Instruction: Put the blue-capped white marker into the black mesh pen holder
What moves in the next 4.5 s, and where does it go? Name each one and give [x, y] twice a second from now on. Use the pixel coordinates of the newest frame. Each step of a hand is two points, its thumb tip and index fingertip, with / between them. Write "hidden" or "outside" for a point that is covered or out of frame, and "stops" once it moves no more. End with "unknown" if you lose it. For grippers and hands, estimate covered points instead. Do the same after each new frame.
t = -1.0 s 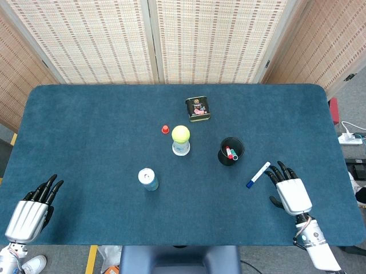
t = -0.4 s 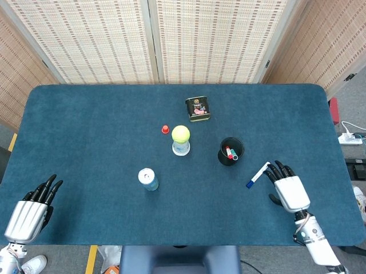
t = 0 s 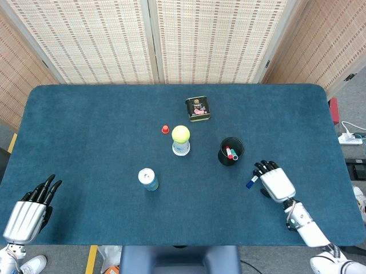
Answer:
blue-capped white marker: [259, 175] [259, 175] [257, 174] [257, 179] [249, 178] [239, 164] [235, 150] [235, 147] [234, 150] [232, 151]
right hand: [261, 190]/[254, 171] [254, 184]/[248, 168] [253, 181]/[248, 169] [251, 185]/[247, 171] [242, 185]/[241, 172] [233, 172]/[233, 155] [232, 156]/[229, 142] [233, 151]/[233, 141] [236, 157]/[233, 139] [240, 161]/[235, 132]

